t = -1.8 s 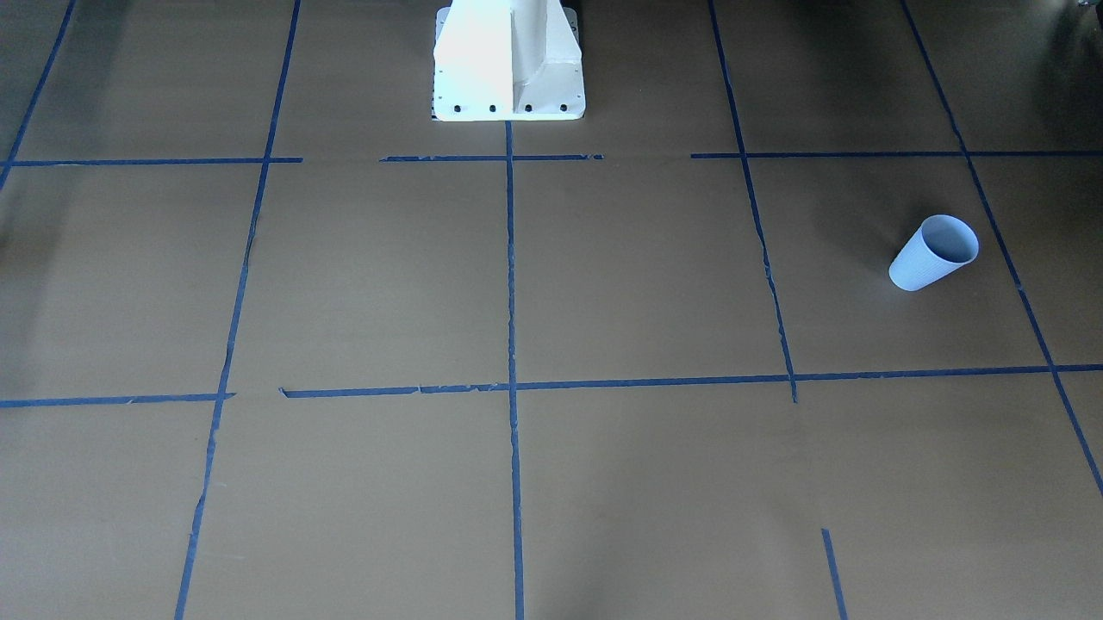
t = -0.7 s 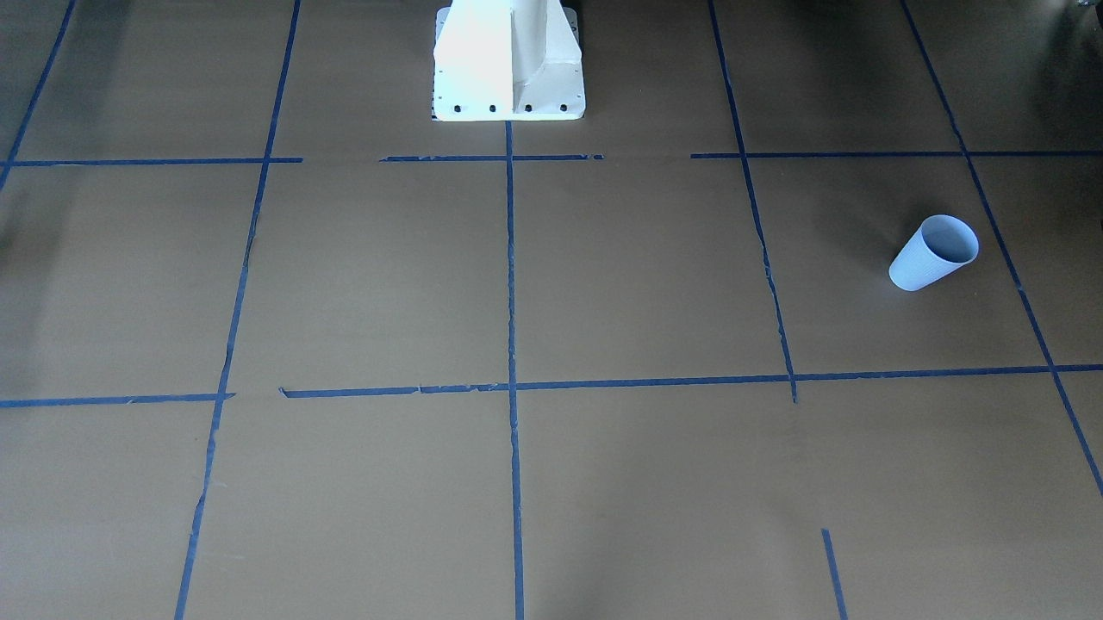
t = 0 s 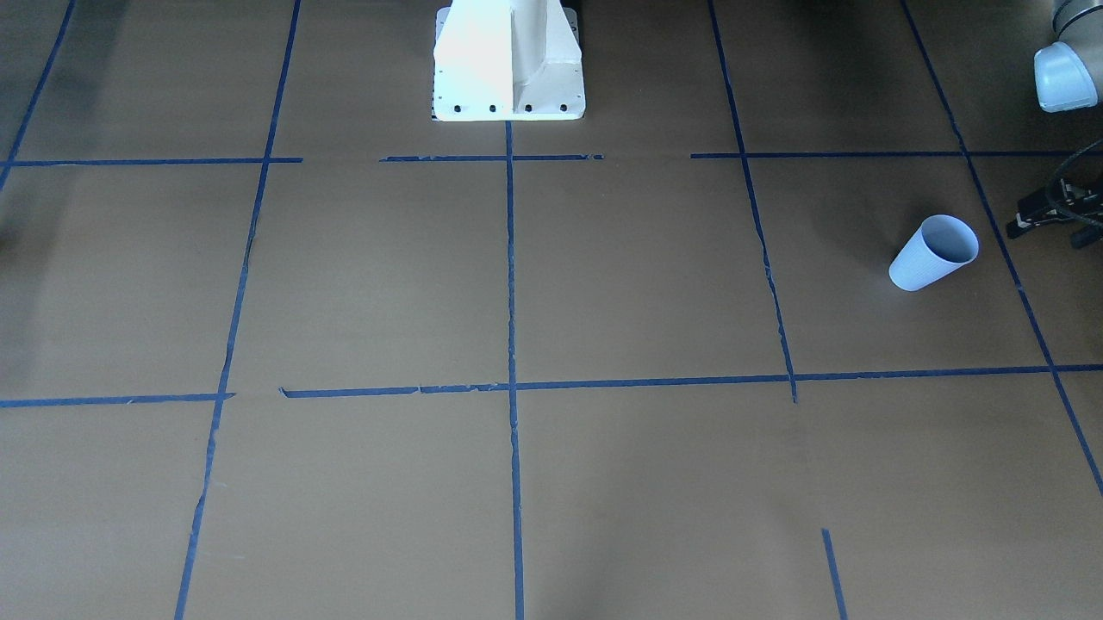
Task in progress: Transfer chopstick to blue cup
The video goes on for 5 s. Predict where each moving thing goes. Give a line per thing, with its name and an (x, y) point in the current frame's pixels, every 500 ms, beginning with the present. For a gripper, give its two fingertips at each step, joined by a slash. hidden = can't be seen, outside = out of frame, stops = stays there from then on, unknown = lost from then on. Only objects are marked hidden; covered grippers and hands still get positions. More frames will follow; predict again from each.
blue cup: (934, 251) (934, 251) (934, 251) (934, 251) (842, 248) (743, 244) (656, 243) (588, 246) (521, 249) stops
robot's left gripper: (1069, 243)/(1009, 233) (1040, 244)/(982, 234) (997, 243)/(944, 235) (990, 255)/(941, 248) (961, 259)/(949, 258) (868, 260)/(865, 259) (629, 238)/(626, 238) (554, 247)/(551, 247) (542, 247)/(537, 246) (547, 247)/(533, 246) (575, 243)/(512, 238)

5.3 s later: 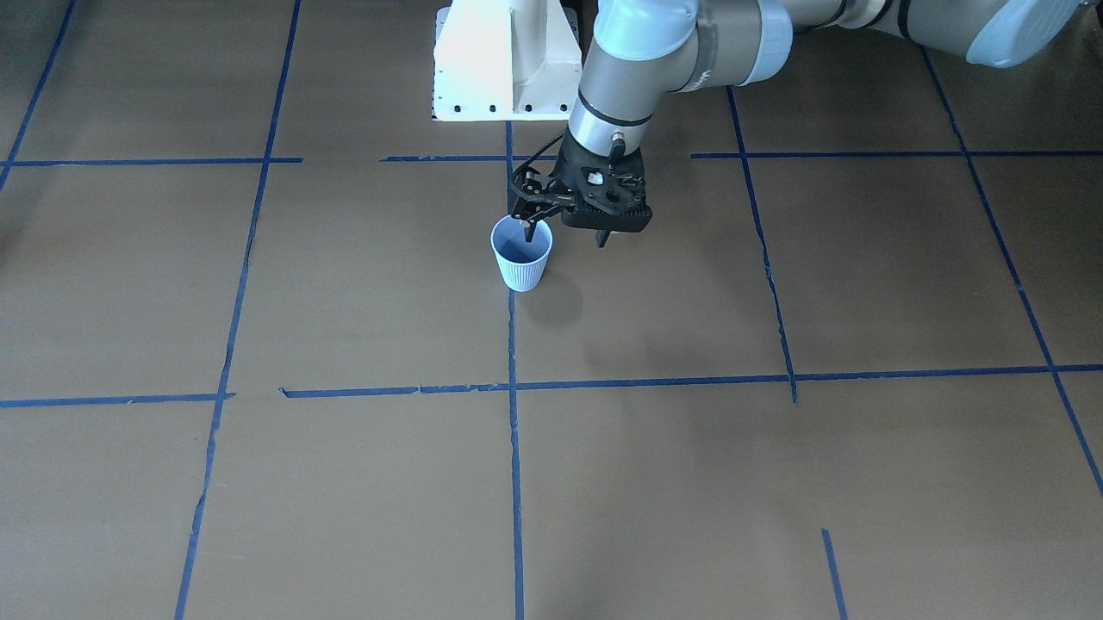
pink chopstick: hidden hidden hidden hidden hidden hidden hidden hidden hidden (21, 270) (106, 267)
robot's left gripper: (594, 243)/(529, 238) (621, 244)/(555, 240) (629, 240)/(563, 235) (628, 237)/(562, 232) (625, 230)/(559, 225) (624, 228)/(558, 223) (624, 229)/(558, 224) (624, 230)/(558, 225) (627, 231)/(561, 226) (666, 247)/(599, 244) (715, 267)/(646, 264)
robot's right gripper: outside outside outside outside outside outside outside outside outside outside (52, 292)/(48, 293)

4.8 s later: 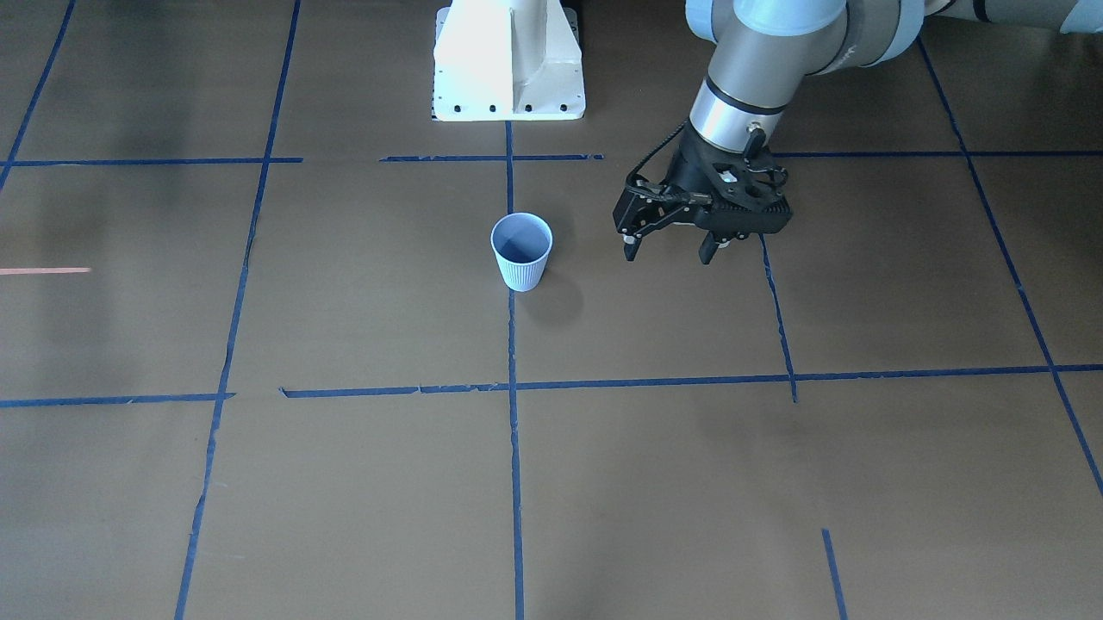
pink chopstick: (21, 270) (192, 264) (363, 257) (459, 254) (472, 253) (482, 250) (492, 251) stops
robot's left gripper: (695, 260)/(627, 256) (733, 273)/(663, 269) (764, 285)/(693, 280) (764, 284)/(693, 279) (764, 283)/(693, 278) (762, 283)/(692, 278) (765, 283)/(694, 278) (833, 293)/(760, 281) (1025, 313)/(944, 293) outside outside
robot's right gripper: outside (218, 289)/(214, 290) (406, 266)/(401, 267) (430, 272)/(425, 272) (446, 265)/(441, 265) (463, 255)/(455, 256) (475, 234)/(423, 240) (313, 267)/(255, 269) (58, 322)/outside outside outside

